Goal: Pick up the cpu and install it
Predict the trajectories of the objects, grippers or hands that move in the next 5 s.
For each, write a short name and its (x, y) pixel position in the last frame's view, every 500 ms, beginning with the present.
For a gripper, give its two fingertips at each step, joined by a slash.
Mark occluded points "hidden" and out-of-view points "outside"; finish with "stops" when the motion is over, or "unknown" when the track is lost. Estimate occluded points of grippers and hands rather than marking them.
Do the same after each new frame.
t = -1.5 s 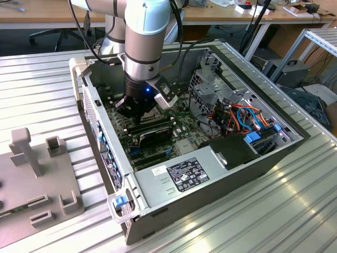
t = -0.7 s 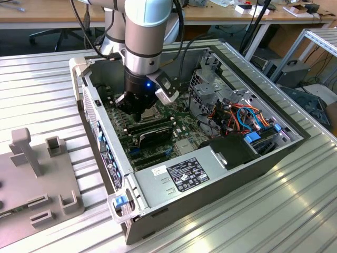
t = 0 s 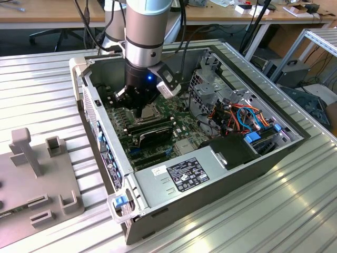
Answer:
gripper: (138, 115)/(138, 115) (138, 111)/(138, 111) (138, 110)/(138, 110) (139, 107)/(139, 107) (143, 106)/(143, 106) (146, 105)/(146, 105) (147, 108)/(147, 108) stops

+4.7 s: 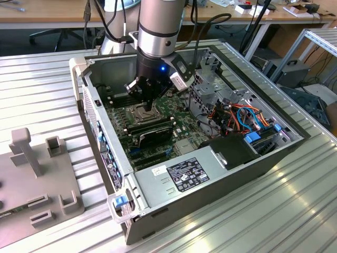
gripper: (147, 108)/(147, 108) (147, 109)/(147, 109) (147, 110)/(146, 110) (145, 112)/(145, 112) (144, 115)/(144, 115) (141, 119)/(141, 119) (141, 119)/(141, 119) (141, 119)/(141, 119) (141, 120)/(141, 120) stops

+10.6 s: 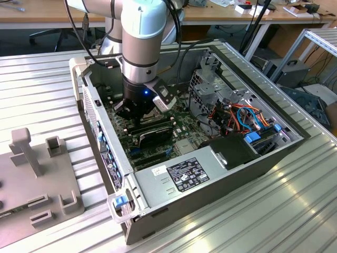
gripper: (136, 124)/(136, 124) (137, 124)/(136, 124) (137, 123)/(137, 123) (137, 122)/(137, 122) (140, 121)/(140, 121) (146, 120)/(145, 120) (147, 115)/(147, 115) (148, 110)/(148, 110) (148, 108)/(147, 108) (147, 105)/(147, 105) (148, 104)/(148, 104)

